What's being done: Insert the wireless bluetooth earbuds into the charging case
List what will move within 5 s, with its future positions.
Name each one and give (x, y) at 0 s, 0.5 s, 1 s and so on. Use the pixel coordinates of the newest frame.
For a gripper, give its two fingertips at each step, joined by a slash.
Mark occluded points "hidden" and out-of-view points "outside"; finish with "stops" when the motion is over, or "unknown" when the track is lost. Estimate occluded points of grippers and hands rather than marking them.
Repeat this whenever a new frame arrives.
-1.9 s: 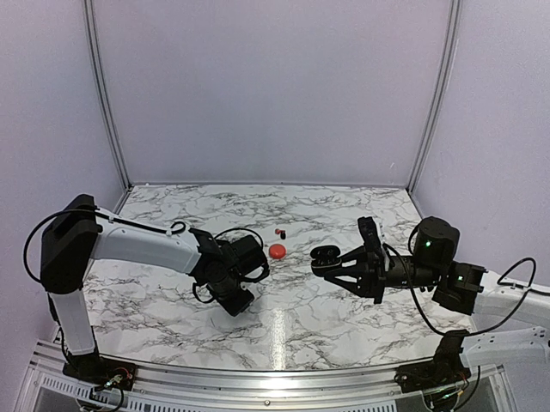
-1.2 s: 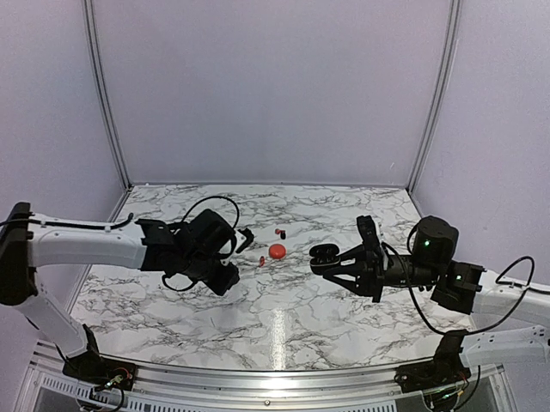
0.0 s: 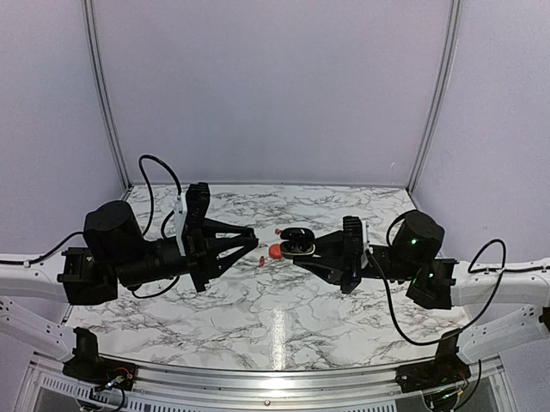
black charging case: (297, 243) (289, 245) (285, 241) (284, 238) (285, 237) (287, 237) (290, 231) (293, 222) (292, 223) (294, 221) (297, 217)
black earbud: (256, 239) (280, 235) hidden hidden hidden hidden hidden hidden hidden hidden hidden
robot's left gripper: (253, 234)/(256, 242) (278, 229)/(281, 238) (290, 236)/(293, 244) (298, 229)/(302, 236) (299, 229)/(303, 237) (297, 225)/(304, 238) (278, 208)/(295, 234) (256, 198)/(292, 223) (272, 203)/(311, 224) stops
robot's right gripper: (295, 259)/(295, 247) (288, 261)/(290, 248) (281, 257)/(284, 246) (280, 255)/(283, 244) (282, 254)/(284, 243) (283, 253)/(286, 243) (285, 247)/(288, 238) (289, 234)/(295, 226) (288, 236)/(294, 228) (290, 234)/(295, 226) (292, 231)/(298, 223)

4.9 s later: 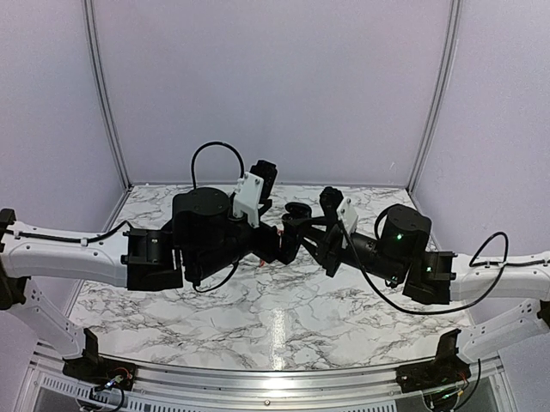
robot's left gripper: (270, 203)/(309, 222) (265, 205)/(304, 223) (257, 207)/(295, 225) (269, 204)/(305, 227) (272, 202)/(309, 223) (269, 201)/(306, 221) (262, 201)/(299, 221) (266, 203)/(301, 227) (271, 204)/(306, 228) (268, 201)/(304, 223) (273, 203)/(309, 226)

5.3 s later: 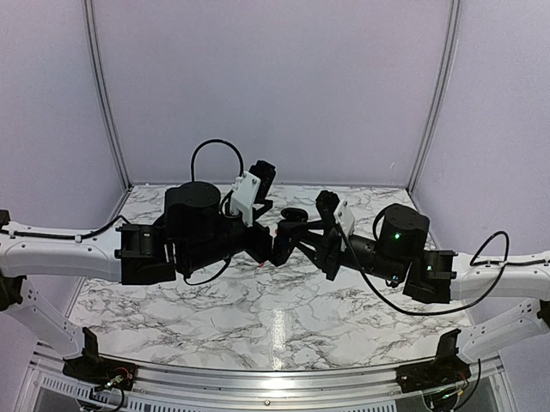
black charging case: (294, 223) (296, 221) (297, 220) (303, 226) (301, 244) (294, 257) (288, 265) (291, 263) (298, 254) (312, 255) (330, 263)
robot's left gripper: (270, 204)/(306, 226) (266, 207)/(301, 228) (257, 205)/(292, 225) (241, 207)/(271, 229) (244, 232)/(261, 269) (267, 249)/(274, 298) (280, 262)/(281, 314) (276, 246)/(283, 299) (285, 257)/(287, 311) (230, 215)/(257, 246) (214, 213)/(245, 228)
robot's right gripper: (290, 236)/(295, 228) (290, 236)/(296, 228) (292, 234)/(297, 226) (297, 238)/(302, 230) (302, 258)/(304, 249) (290, 276)/(290, 268) (289, 280)/(289, 272) (289, 282)/(288, 273) (288, 277)/(287, 270) (330, 261)/(334, 260) (336, 273)/(340, 273)

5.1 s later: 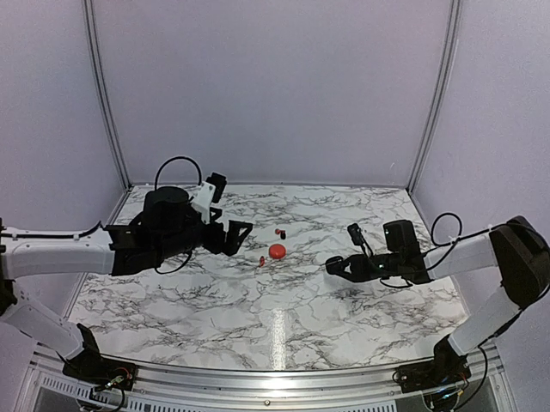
black charging case: (335, 265) (318, 271) (301, 276) (301, 274) (300, 271) (298, 275) (326, 251) (321, 261) (317, 267) (315, 270) (315, 272)
robot's left gripper: (222, 214)/(252, 229) (279, 246)/(292, 275) (284, 253)/(296, 281) (283, 250)/(295, 274) (282, 248)/(293, 271) (277, 240)/(291, 261) (262, 198)/(286, 208) (292, 231)/(302, 251) (304, 243)/(310, 264) (307, 244)/(313, 264) (309, 250)/(313, 270)
robot's right gripper: (333, 270)/(337, 270) (305, 286)/(305, 281) (302, 287)/(302, 281) (302, 283)/(302, 276) (301, 283)/(301, 276) (301, 289)/(300, 282) (327, 258)/(328, 254) (322, 269)/(323, 264) (317, 277)/(317, 271) (316, 280)/(316, 274) (316, 281)/(315, 276)

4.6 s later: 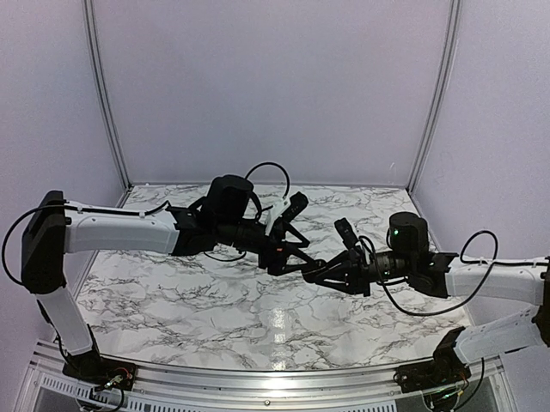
black charging case: (315, 270) (315, 272) (314, 270) (313, 268) (312, 267) (316, 261) (317, 260) (314, 264) (314, 265) (316, 262) (322, 255)
robot's left gripper: (308, 245)/(313, 265) (308, 251)/(313, 271) (307, 251)/(312, 268) (306, 248)/(310, 265) (297, 235)/(304, 252) (271, 207)/(287, 217) (292, 232)/(298, 255) (298, 235)/(305, 256) (300, 237)/(309, 255) (294, 224)/(304, 244) (274, 206)/(294, 215)
robot's right gripper: (316, 280)/(315, 275) (315, 282)/(315, 276) (315, 280)/(314, 275) (314, 278)/(313, 273) (313, 284)/(312, 278) (318, 274)/(317, 268) (319, 272)/(319, 267) (316, 278)/(315, 272) (316, 279)/(315, 273) (315, 278)/(315, 272) (325, 265)/(325, 259)

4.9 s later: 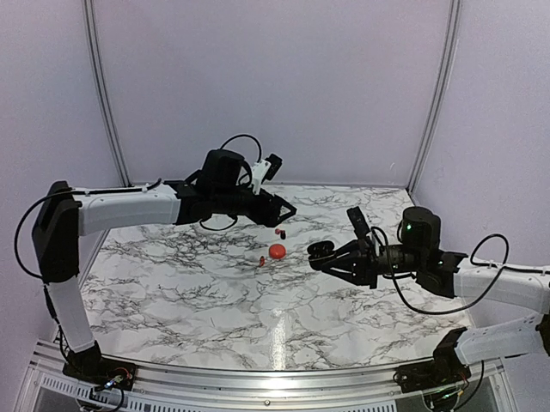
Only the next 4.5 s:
black earbud: (283, 234) hidden hidden hidden hidden hidden hidden (255, 317) (271, 323) (270, 322)
robot's left gripper: (276, 203)/(295, 213) (275, 227)/(290, 233) (276, 235)/(289, 239) (278, 234)/(289, 237) (277, 233)/(283, 235) (264, 240)/(268, 241) (233, 243)/(237, 244) (250, 313)/(253, 316) (264, 314)/(269, 324) (254, 322)/(259, 340)

